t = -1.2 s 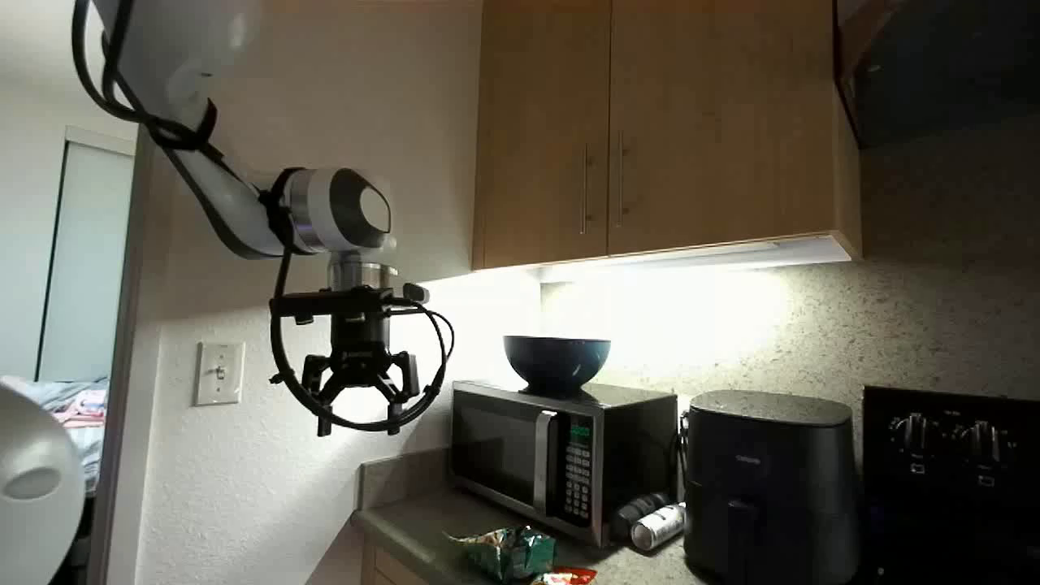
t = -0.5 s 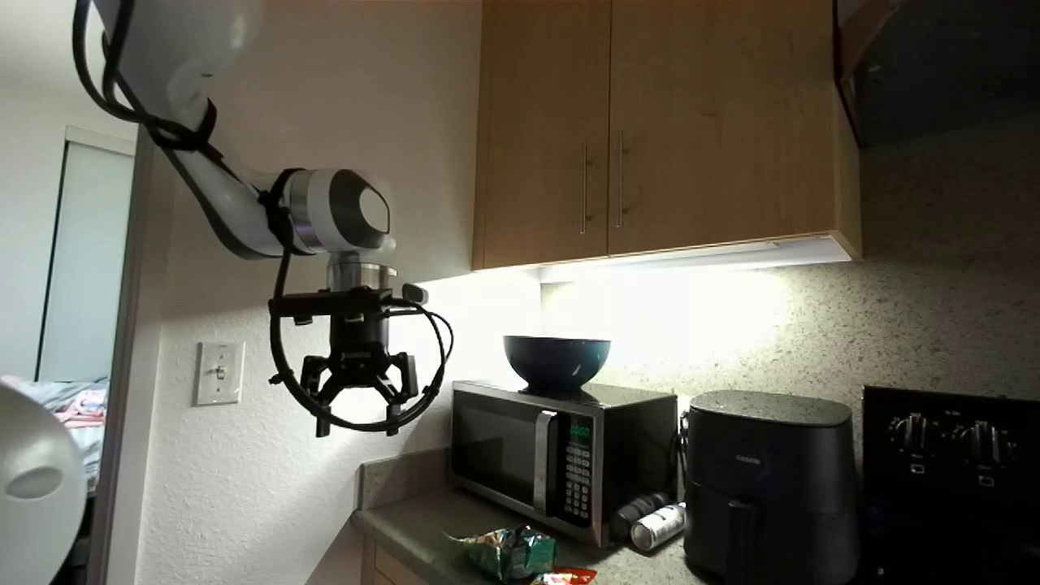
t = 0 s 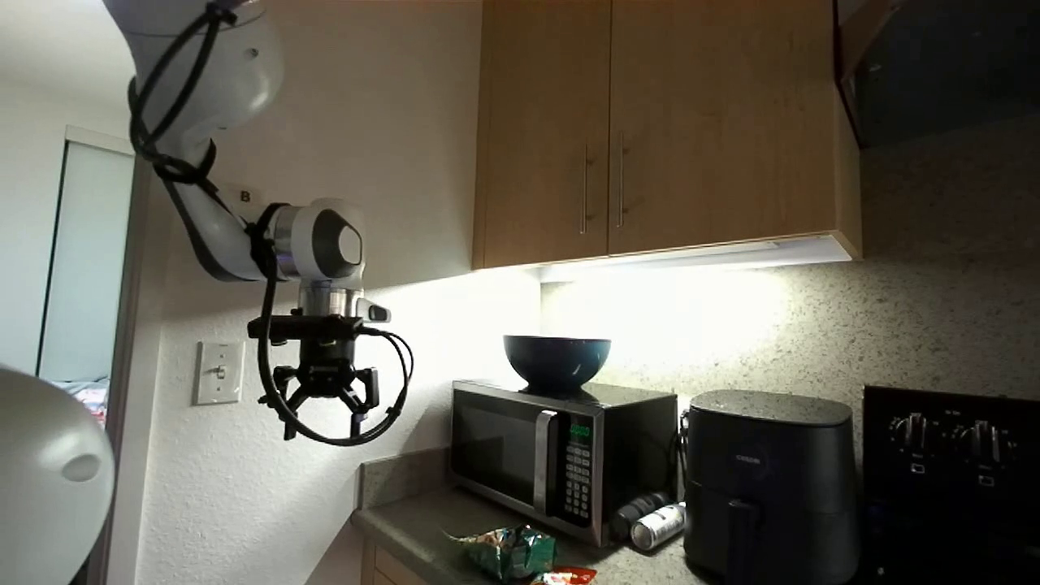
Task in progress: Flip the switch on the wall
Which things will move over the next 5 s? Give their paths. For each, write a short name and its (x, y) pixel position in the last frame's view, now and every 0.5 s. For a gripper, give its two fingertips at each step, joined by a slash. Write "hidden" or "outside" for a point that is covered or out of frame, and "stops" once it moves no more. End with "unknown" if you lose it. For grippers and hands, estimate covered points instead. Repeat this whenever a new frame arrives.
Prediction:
gripper: (353, 440)/(294, 440) (323, 413)/(272, 408) (315, 408)/(265, 402) (304, 363)/(259, 353) (291, 371)/(245, 360) (261, 376)/(212, 363) (281, 377)/(232, 368) (288, 378)/(239, 371) (279, 367)/(229, 360) (270, 377)/(224, 364) (268, 386)/(223, 370)

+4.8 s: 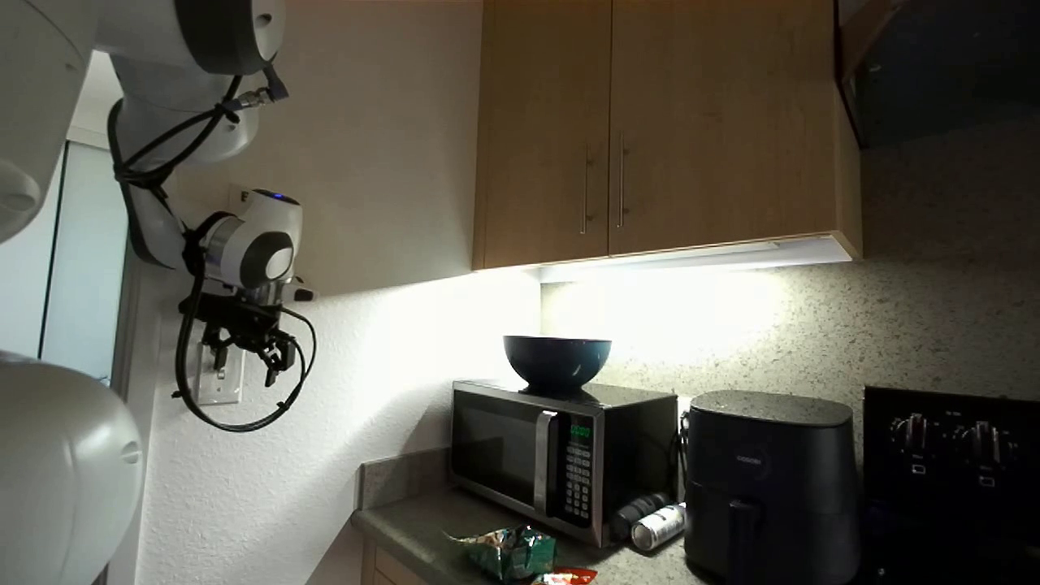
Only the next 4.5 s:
gripper: (268, 384)/(222, 369) (274, 397)/(230, 381) (293, 422)/(252, 407) (293, 413)/(252, 398) (293, 389)/(252, 375) (281, 385)/(239, 369) (269, 376)/(227, 359) (263, 391)/(222, 374) (266, 402)/(226, 384) (275, 413)/(238, 394)

